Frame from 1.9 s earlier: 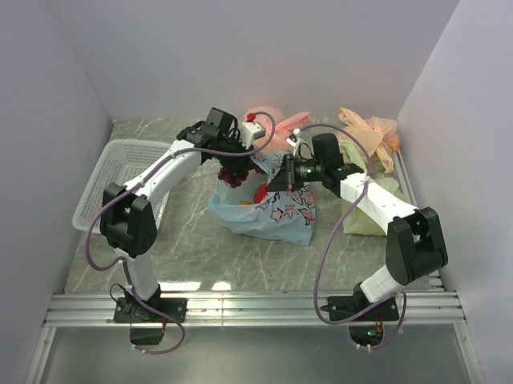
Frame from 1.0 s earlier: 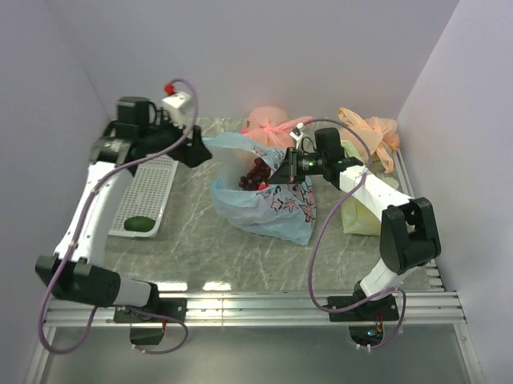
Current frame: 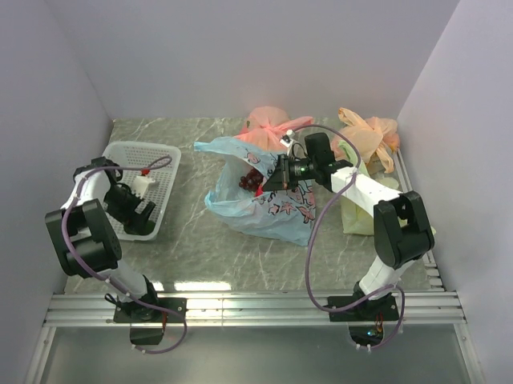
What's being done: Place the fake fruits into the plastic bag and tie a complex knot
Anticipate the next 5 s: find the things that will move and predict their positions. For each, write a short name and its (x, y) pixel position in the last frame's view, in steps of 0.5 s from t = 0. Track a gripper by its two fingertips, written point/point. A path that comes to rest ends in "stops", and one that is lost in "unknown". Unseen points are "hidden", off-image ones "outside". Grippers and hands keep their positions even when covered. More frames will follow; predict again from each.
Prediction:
dark green avocado: (140, 226) (128, 207) (150, 160) (247, 181) (234, 191) hidden hidden hidden hidden (234, 197) (234, 197)
robot's left gripper: (125, 221)/(143, 233) (132, 212)/(141, 219) (158, 147)/(169, 154) (258, 172)/(264, 180) (223, 135)/(238, 148) (189, 142)/(206, 155) (206, 153)/(209, 155) (209, 146)/(213, 151) (204, 140)/(215, 151) (212, 141)/(212, 141) (217, 146)/(217, 146)
robot's right gripper: (262, 189)/(262, 189) (263, 190)/(263, 190) (263, 189)/(263, 189) (267, 180)/(267, 180) (270, 182)/(270, 182) (272, 184)/(272, 184) (273, 181)/(273, 181) (273, 180)/(273, 180) (275, 183)/(275, 183) (272, 170)/(277, 169) (225, 170)/(235, 161)

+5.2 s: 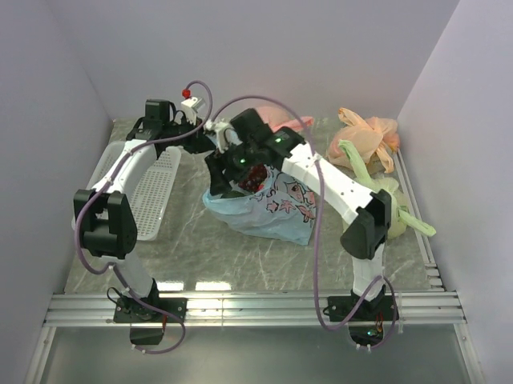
light blue printed plastic bag: (261, 192) (260, 193) (259, 193) (261, 187) (266, 183) (260, 200) (256, 209) (254, 210) (256, 207) stops
robot's left gripper: (216, 147)/(216, 147) (213, 152)/(213, 152) (215, 158)/(215, 158) (213, 143)/(213, 143) (206, 98)/(206, 98) (190, 181)/(190, 181) (191, 219)/(191, 219) (193, 216)/(194, 217) (199, 144)/(218, 165) (255, 171)/(266, 185) (266, 192)/(266, 192)
robot's right gripper: (211, 193)/(224, 181) (203, 208)/(218, 192) (199, 225)/(213, 211) (209, 190)/(209, 190) (303, 159)/(303, 159) (316, 162)/(316, 162) (299, 180)/(299, 180) (295, 182)/(295, 182) (293, 162)/(293, 162) (291, 161)/(291, 161) (290, 153)/(305, 156)

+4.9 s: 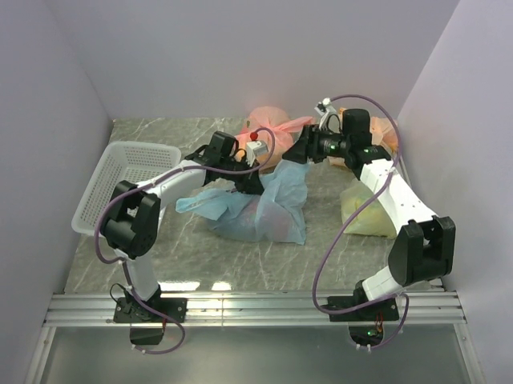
robot's left gripper: (265, 193)/(265, 193) (266, 191)/(266, 191) (265, 197)/(269, 203) (246, 141)/(257, 164) (252, 149)/(256, 172) (257, 166)/(257, 166) (267, 162)/(267, 162) (271, 157)/(271, 157) (271, 155)/(271, 155) (269, 158)/(269, 158) (267, 156)/(269, 158)
robot's right gripper: (283, 155)/(295, 154) (298, 162)/(311, 169) (286, 158)/(286, 158) (283, 167)/(283, 167) (274, 175)/(274, 175) (268, 176)/(276, 169) (258, 164)/(278, 156) (259, 172)/(280, 163) (250, 165)/(263, 160) (253, 176)/(255, 176) (259, 185)/(259, 185)

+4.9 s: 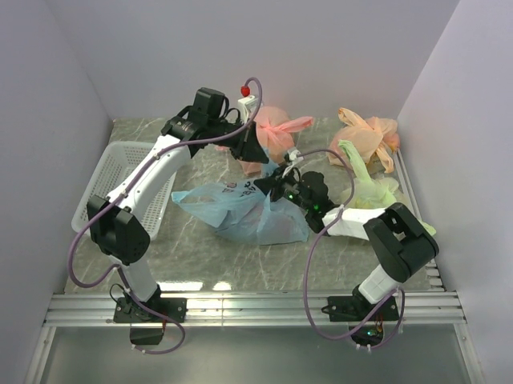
robot's left gripper: (268, 159)/(268, 159) (241, 159)/(253, 177) (250, 190)/(254, 199) (237, 195)/(239, 202) (205, 156)/(221, 175) (196, 182)/(215, 196) (182, 181)/(202, 193) (177, 200)/(196, 211) (190, 206)/(191, 207) (197, 188)/(197, 188) (211, 166)/(211, 166)
robot's right gripper: (256, 182)/(256, 182) (267, 197)/(267, 197) (266, 197)/(266, 197) (268, 198)/(268, 198) (268, 199)/(268, 199) (261, 195)/(272, 190) (271, 185)/(288, 179) (273, 175)/(290, 161) (221, 205)/(229, 180) (211, 217)/(217, 193) (220, 210)/(220, 208)

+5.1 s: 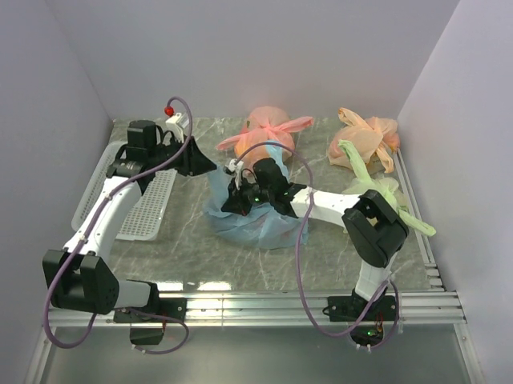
robot's left gripper: (211, 164)/(216, 165) (193, 172)/(208, 185) (212, 186)/(220, 196) (226, 188)/(226, 189) (226, 191)/(226, 191) (227, 184)/(227, 184) (229, 187)/(229, 187) (230, 185)/(230, 185) (230, 184)/(230, 184) (246, 187)/(246, 187) (246, 194)/(246, 194)
robot's right gripper: (221, 209)/(221, 209) (224, 205)/(224, 205) (223, 208)/(223, 208) (223, 209)/(223, 208) (241, 184)/(253, 171) (280, 188)/(298, 192) (271, 184)/(281, 188) (271, 182)/(285, 192) (269, 184)/(280, 196) (266, 180)/(266, 180) (269, 192)/(280, 187)

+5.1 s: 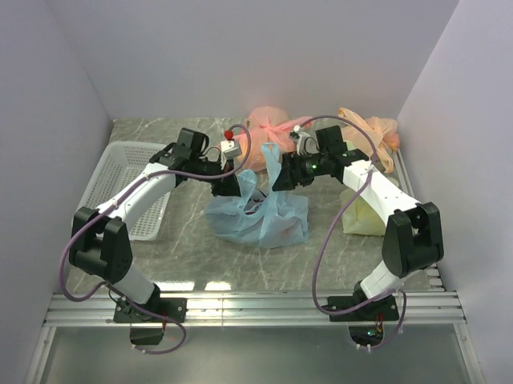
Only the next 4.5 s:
robot's left gripper: (246, 194)/(246, 194) (246, 194)/(246, 194) (257, 185)/(257, 185) (263, 188)/(263, 188) (262, 186)/(262, 186) (216, 148)/(229, 154) (229, 160)/(239, 158) (239, 165)/(240, 164) (239, 164)/(239, 164) (259, 214)/(259, 214)
robot's right gripper: (272, 189)/(283, 186) (272, 185)/(272, 185) (262, 196)/(262, 195) (256, 200)/(260, 193) (260, 195)/(260, 195) (260, 197)/(260, 197) (258, 201)/(258, 201) (259, 200)/(259, 200) (259, 190)/(259, 190) (259, 187)/(259, 187)

